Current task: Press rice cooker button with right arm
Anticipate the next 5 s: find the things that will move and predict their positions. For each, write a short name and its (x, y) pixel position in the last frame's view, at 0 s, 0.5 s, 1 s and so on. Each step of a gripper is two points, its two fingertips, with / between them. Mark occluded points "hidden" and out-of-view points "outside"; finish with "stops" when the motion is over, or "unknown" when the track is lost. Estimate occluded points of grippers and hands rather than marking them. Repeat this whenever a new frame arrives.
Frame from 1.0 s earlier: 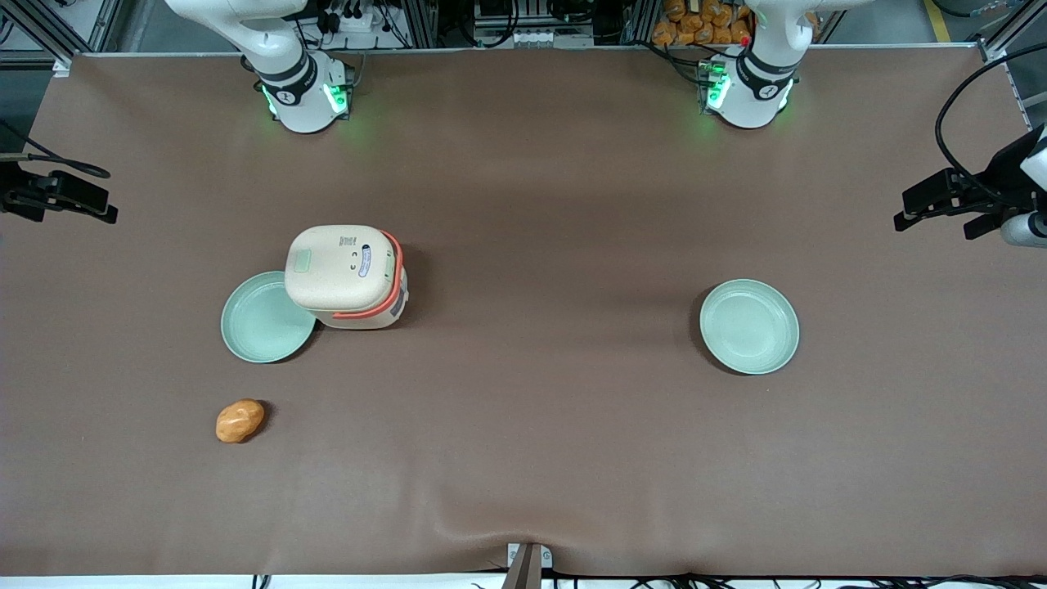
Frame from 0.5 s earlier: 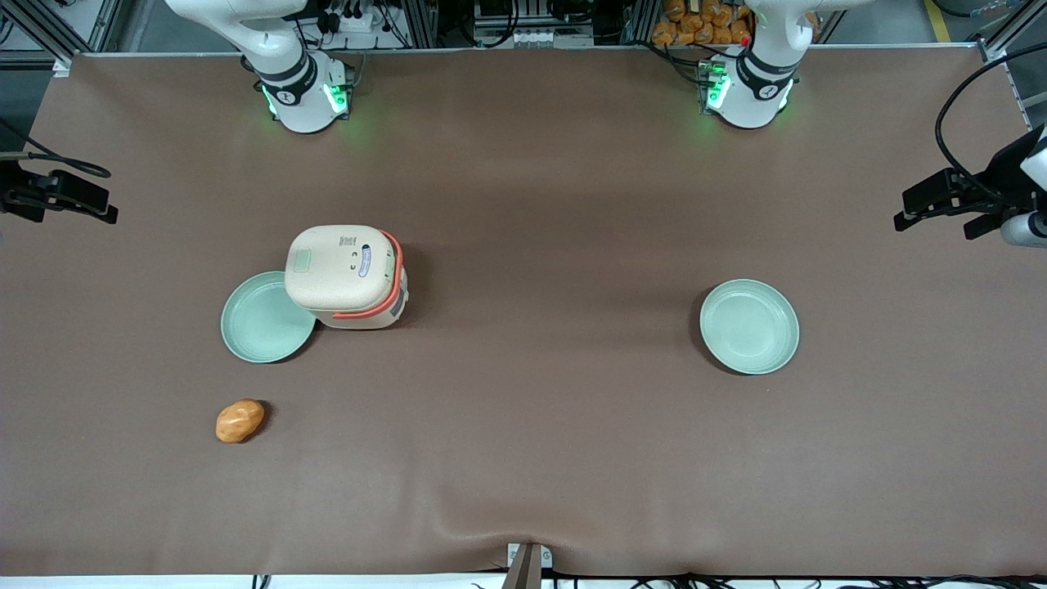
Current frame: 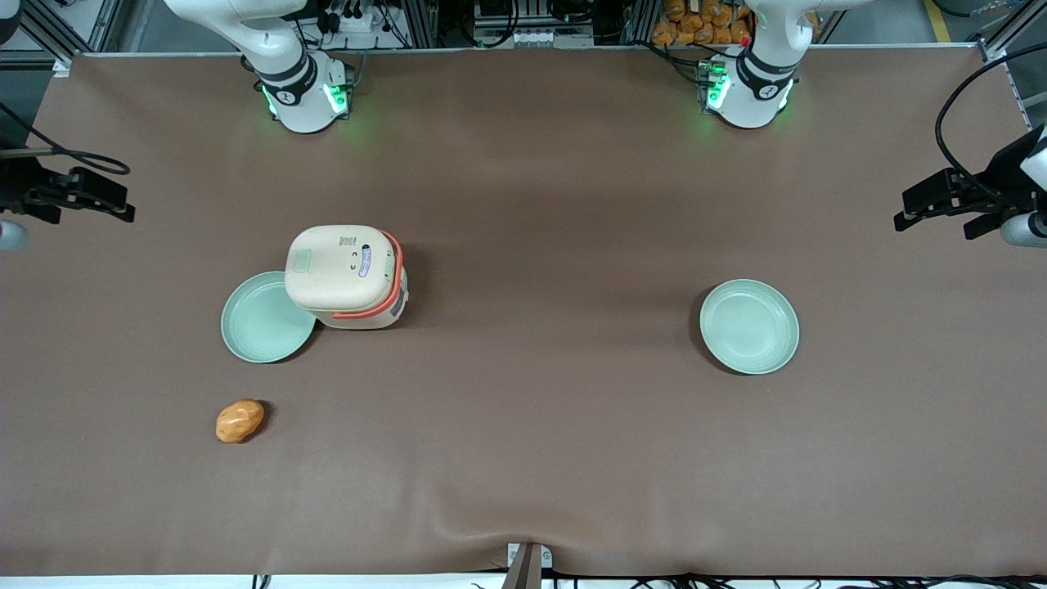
gripper: (65, 218)/(132, 216) (139, 231)/(203, 222) (231, 256)/(265, 250) (282, 251)/(283, 251) (299, 258)/(299, 258) (300, 257)/(301, 257) (304, 260)/(305, 260) (298, 266)/(302, 265) (253, 281)/(297, 274) (218, 282)/(279, 271) (122, 242)/(190, 233)

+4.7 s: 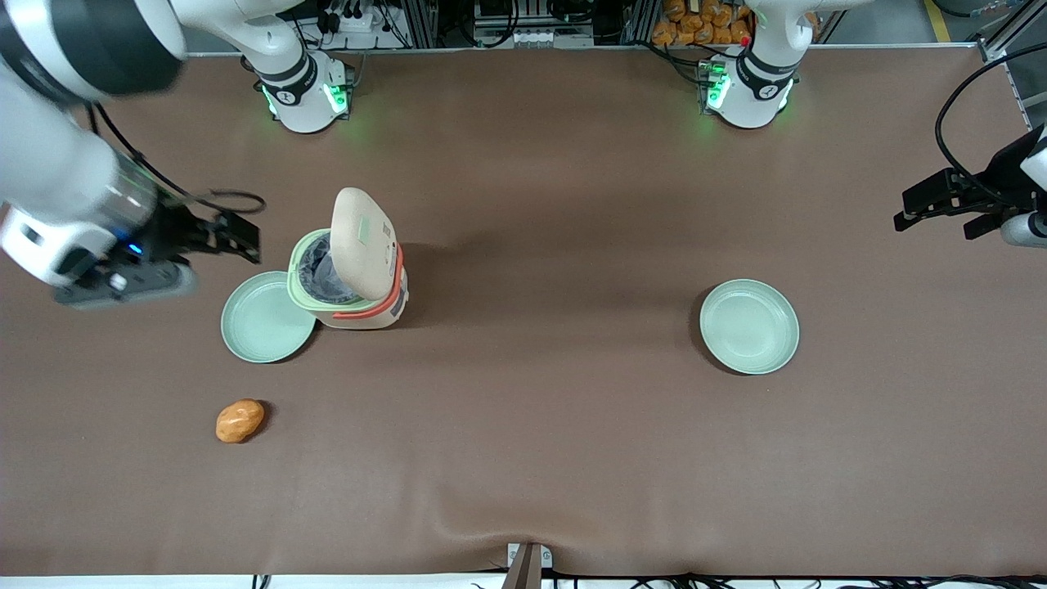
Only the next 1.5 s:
gripper: (191, 268)/(256, 257) (89, 230)/(158, 226) (62, 217)/(130, 219) (59, 212)/(126, 214)

